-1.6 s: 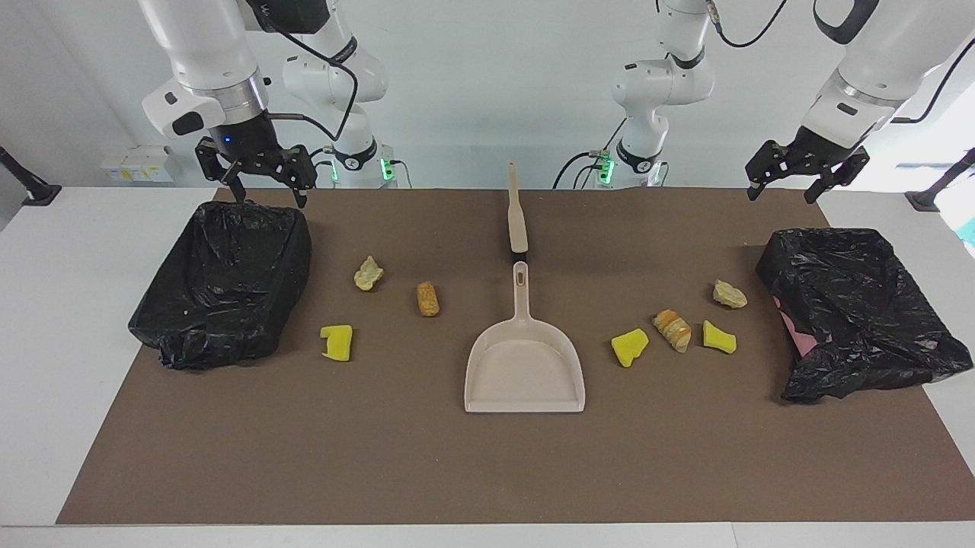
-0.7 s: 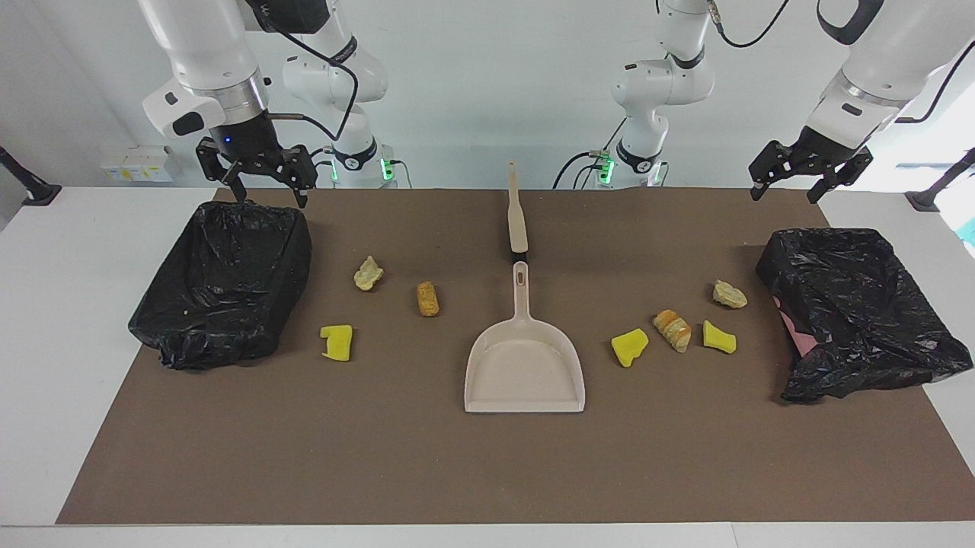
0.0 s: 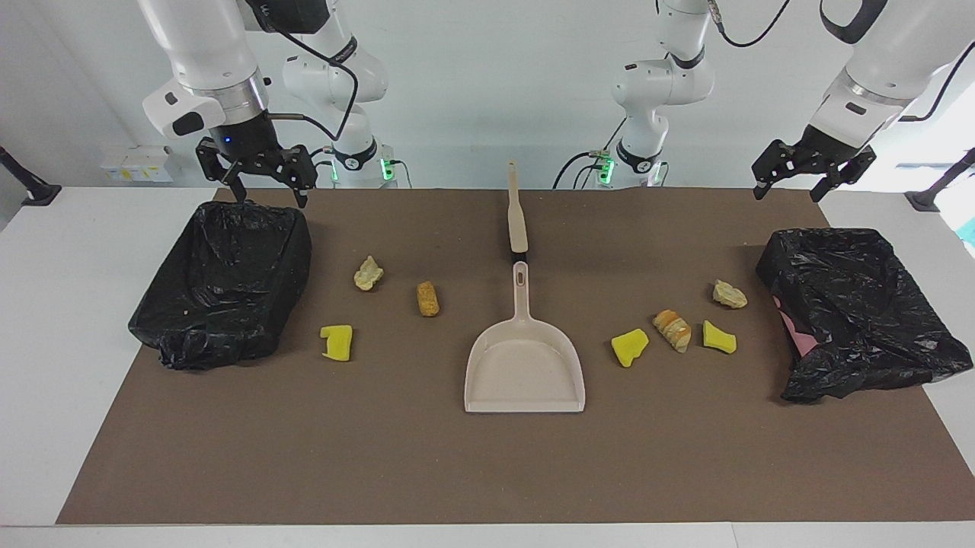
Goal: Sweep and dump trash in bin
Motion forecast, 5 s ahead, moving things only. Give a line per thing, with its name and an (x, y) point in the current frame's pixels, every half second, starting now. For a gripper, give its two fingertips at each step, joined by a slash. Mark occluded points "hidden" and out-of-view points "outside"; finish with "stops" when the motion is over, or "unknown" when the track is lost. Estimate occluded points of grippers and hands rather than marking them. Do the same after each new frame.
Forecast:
beige hand brush with black bristles: (516, 218) (516, 218) (516, 218) (516, 218) (516, 218) (516, 218) (516, 218) hidden hidden (575, 241) (634, 265)
robot's left gripper: (761, 195)/(814, 197) (701, 212)/(751, 217) (632, 231)/(676, 242) (572, 215)/(611, 227) (505, 183)/(541, 190) (501, 180)/(536, 184) (500, 186)/(531, 190) (506, 194)/(522, 196) (519, 198)/(529, 199) (556, 214)/(566, 213) (606, 234)/(616, 231)
robot's right gripper: (245, 199)/(301, 204) (245, 199)/(301, 204) (245, 199)/(301, 204) (244, 199)/(300, 204) (249, 212)/(306, 216) (343, 255)/(396, 256) (466, 275)/(512, 274) (507, 282)/(550, 280) (498, 298)/(537, 296) (509, 301)/(523, 300) (486, 314)/(500, 311)

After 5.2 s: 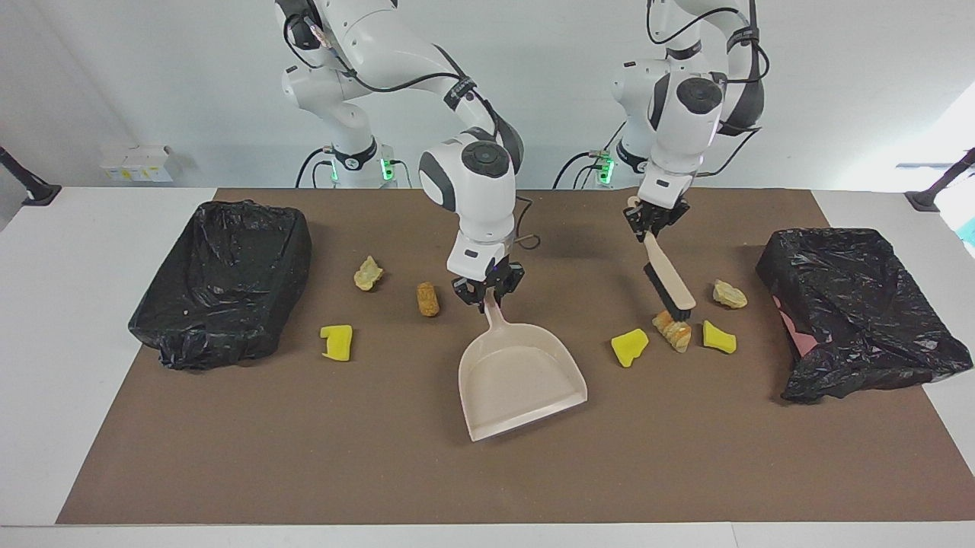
beige dustpan: (518, 371) (512, 366) (499, 355) (507, 347) stops
beige hand brush with black bristles: (664, 272) (732, 274) (736, 274) (711, 298) (681, 309) (678, 322) (653, 329) (554, 317) (563, 314) (586, 301) (581, 300)
yellow sponge chunk: (629, 347) (629, 347) (629, 347) (624, 348) (599, 352) (599, 352) (583, 352) (517, 353) (505, 354) stops
striped croissant piece: (672, 329) (672, 329) (672, 329) (663, 329) (623, 329) (620, 328) (599, 327) (516, 325) (500, 327) (498, 331) (493, 333)
small yellow sponge wedge: (718, 338) (718, 338) (718, 338) (703, 343) (659, 358) (656, 358) (631, 355) (535, 342) (540, 344) (558, 348) (554, 350)
pale oval bread piece: (730, 294) (730, 294) (730, 294) (702, 311) (658, 332) (654, 330) (629, 326) (537, 316) (520, 317) stops
robot's left gripper: (640, 240)/(651, 238) (705, 244)/(716, 241) (711, 247)/(721, 244) (673, 272)/(683, 269) (661, 272)/(672, 269) (685, 287)/(696, 285) (637, 296)/(648, 295) (535, 279)/(546, 281) (541, 280)/(552, 280) (572, 262)/(583, 260) (568, 269)/(579, 268)
robot's right gripper: (482, 311)/(496, 307) (451, 324)/(461, 315) (431, 343)/(435, 330) (444, 343)/(446, 330) (448, 344)/(449, 331) (448, 344)/(449, 331) (448, 344)/(449, 331) (448, 344)/(449, 332) (448, 344)/(449, 332) (446, 345)/(446, 333) (438, 349)/(439, 336)

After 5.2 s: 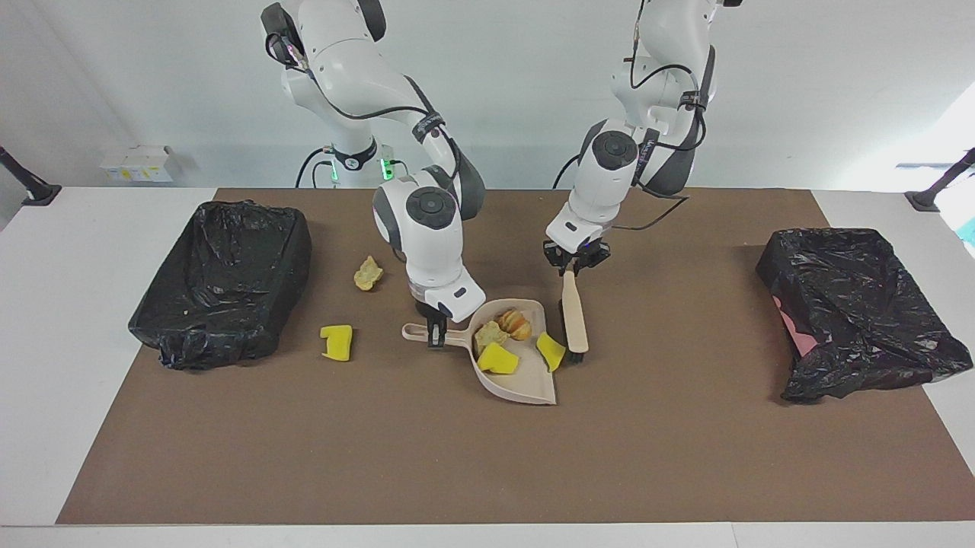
beige dustpan: (504, 347) (504, 347) (493, 353) (477, 358) (476, 351) (478, 344) (483, 342) (483, 342) (482, 344) (480, 350) (455, 352)
beige hand brush with black bristles: (573, 309) (539, 303) (551, 297) (553, 290) (560, 295) (587, 315) (571, 319) (530, 311) (530, 309) (545, 291) (549, 286)
yellow sponge chunk: (497, 359) (494, 358) (485, 365) (467, 368) (467, 361) (471, 358) (475, 356) (473, 356) (473, 357) (475, 365) (449, 368)
striped croissant piece: (491, 333) (491, 333) (479, 338) (463, 342) (461, 337) (463, 332) (468, 331) (467, 332) (466, 333) (466, 338) (445, 339)
small yellow sponge wedge: (550, 352) (519, 347) (536, 350) (545, 348) (544, 347) (544, 347) (536, 344) (503, 339) (503, 340) (522, 344) (510, 350)
pale oval bread piece: (513, 324) (510, 321) (503, 328) (491, 332) (487, 326) (485, 320) (489, 318) (487, 318) (486, 319) (487, 326) (473, 327)
robot's left gripper: (562, 274)/(573, 275) (533, 267)/(544, 269) (539, 262)/(550, 261) (534, 254)/(545, 252) (535, 254)/(546, 253) (570, 278)/(581, 277) (562, 283)/(573, 283) (513, 273)/(523, 274) (517, 275)/(528, 275) (529, 260)/(538, 259) (533, 254)/(543, 253)
robot's right gripper: (439, 348)/(439, 336) (439, 348)/(439, 336) (430, 353)/(431, 340) (398, 352)/(401, 339) (397, 349)/(399, 336) (411, 349)/(411, 336) (416, 349)/(415, 336) (416, 349)/(416, 336) (416, 349)/(415, 336) (412, 351)/(413, 338) (382, 349)/(386, 335)

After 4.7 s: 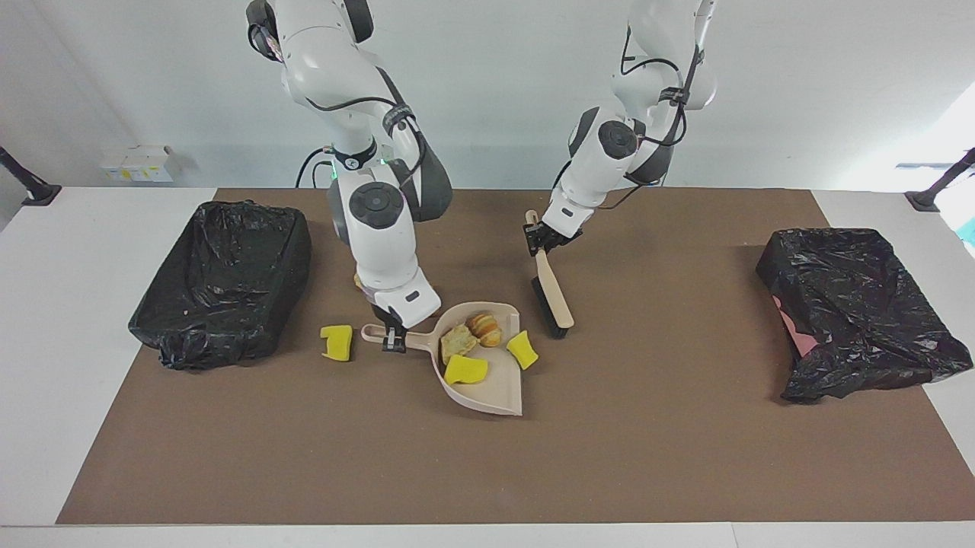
beige dustpan: (471, 353) (442, 352) (338, 325) (259, 290) (219, 259) (196, 244) (185, 239) (166, 227) (146, 219) (190, 246) (283, 290)
beige hand brush with black bristles: (550, 288) (549, 284) (541, 260) (545, 246) stops
yellow sponge chunk: (466, 370) (435, 367) (326, 339) (248, 304) (210, 272) (191, 257) (209, 263) (231, 280) (222, 291) hidden (222, 291)
striped croissant piece: (459, 341) (433, 337) (330, 308) (253, 275) (212, 246) (188, 233) (201, 238) (226, 248) (226, 250) hidden (226, 250)
small yellow sponge wedge: (523, 350) (499, 350) (395, 322) (312, 285) (270, 258) (249, 251) (252, 255) (261, 259) (262, 259) hidden (262, 259)
pale oval bread piece: (484, 329) (464, 326) (366, 296) (291, 261) (249, 235) (226, 226) (235, 228) (259, 228) (266, 228) stops
robot's left gripper: (532, 255)/(542, 254) (533, 254)/(543, 253) (521, 228)/(531, 227) (535, 218)/(545, 217) (535, 231)/(570, 226) (586, 278)/(627, 277) (664, 295)/(710, 297) (694, 289)/(741, 290) (721, 282)/(769, 280) (769, 259)/(817, 255) (770, 209)/(821, 208)
robot's right gripper: (400, 351)/(403, 338) (373, 346)/(377, 332) (247, 319)/(255, 304) (174, 283)/(182, 269) (137, 248)/(143, 235) (113, 236)/(118, 224) (106, 236)/(108, 223) (79, 216)/(78, 202) (52, 194)/(52, 179) (85, 213)/(85, 198) (196, 249)/(203, 238)

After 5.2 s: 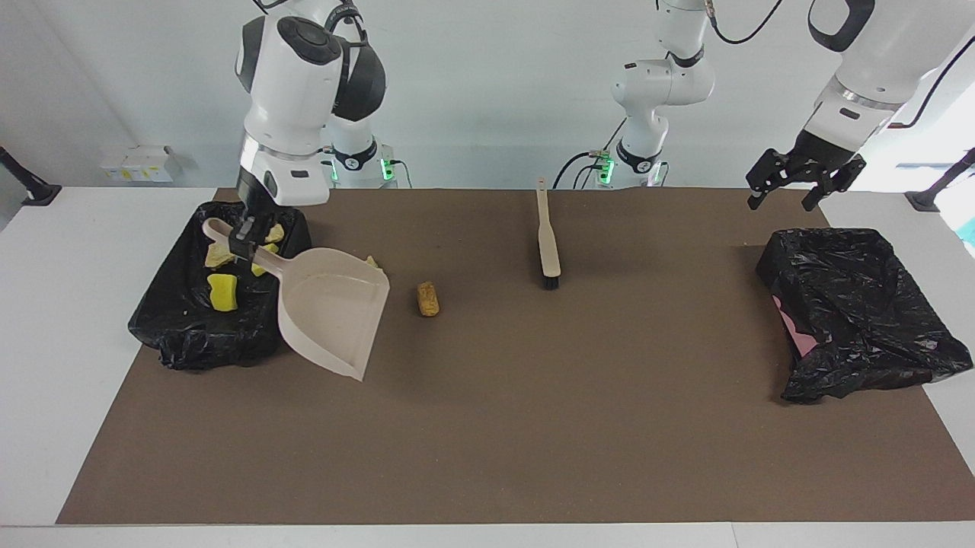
beige dustpan: (324, 304) (436, 368) (497, 374) (539, 376) (560, 375) stops
beige hand brush with black bristles: (547, 242) (547, 242) (547, 242) hidden hidden hidden (547, 242) (547, 242) (547, 242) (546, 240) (520, 228)
robot's left gripper: (755, 205)/(806, 206) (754, 205)/(807, 205) (743, 200)/(796, 201) (750, 207)/(804, 208) (748, 223)/(803, 224) (744, 222)/(798, 225) (741, 223)/(795, 225) (705, 245)/(758, 251) (621, 299)/(669, 307) (550, 307)/(594, 312) (544, 312)/(569, 314)
robot's right gripper: (247, 266)/(255, 255) (370, 306)/(384, 298) (462, 300)/(478, 297) (526, 304)/(541, 304) (548, 311)/(562, 310) (542, 309)/(571, 308) (547, 248)/(587, 246) (533, 204)/(566, 202) (528, 201)/(554, 199) (532, 202)/(550, 201) (526, 192)/(535, 192)

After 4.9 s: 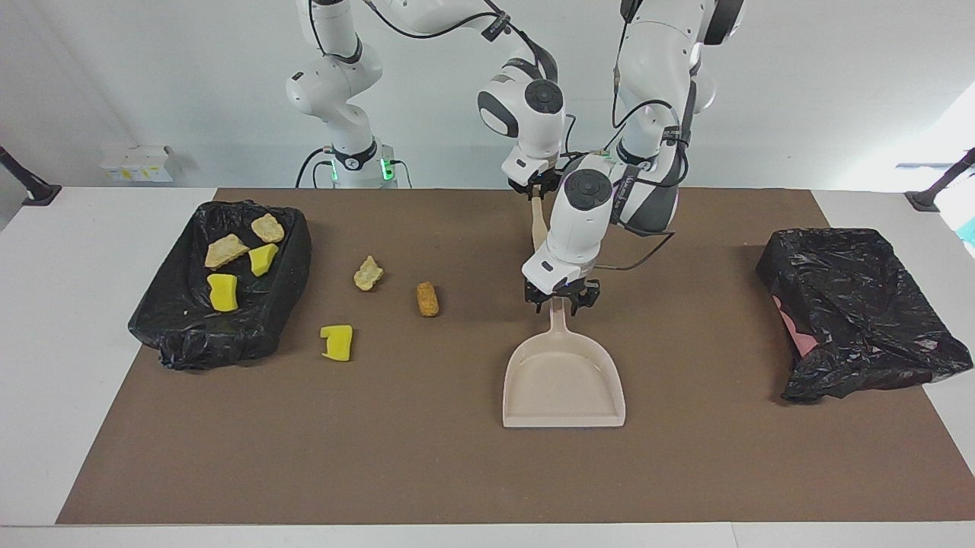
beige dustpan: (562, 374) (583, 385) (623, 351) (638, 307) (588, 286) (558, 289) (553, 294) (542, 291) (534, 291) (532, 291) (527, 293)
beige hand brush with black bristles: (539, 231) (461, 216) (362, 237) (361, 249) (426, 280) (419, 291) (359, 311) (311, 334) (345, 325) (427, 302) (485, 285)
pale lumpy bread piece: (367, 274) (367, 274) (367, 274) (370, 275) (445, 301) (466, 307) (471, 307) (472, 307) (470, 307) (478, 306) (526, 292)
orange-brown nugget: (428, 298) (428, 298) (428, 298) (430, 299) (463, 315) (500, 318) (501, 318) (498, 317) (493, 315) (498, 315) (526, 319)
notched yellow sponge piece: (337, 341) (337, 341) (337, 341) (337, 341) (337, 341) (337, 341) (337, 341) (338, 341) (361, 334) (444, 312) (505, 294)
robot's left gripper: (538, 310)/(573, 312) (565, 320)/(579, 321) (638, 284)/(654, 289) (691, 259)/(702, 270) (648, 256)/(654, 268) (610, 260)/(616, 271) (607, 266)/(612, 276) (594, 266)/(598, 276) (586, 267)/(590, 277) (585, 267)/(589, 277) (579, 271)/(583, 281)
robot's right gripper: (532, 199)/(542, 198) (471, 168)/(481, 170) (378, 191)/(387, 196) (373, 206)/(383, 210) (426, 234)/(436, 235) (412, 236)/(423, 235) (344, 258)/(356, 258) (312, 279)/(324, 281) (337, 273)/(349, 275) (417, 252)/(428, 251) (469, 237)/(480, 233)

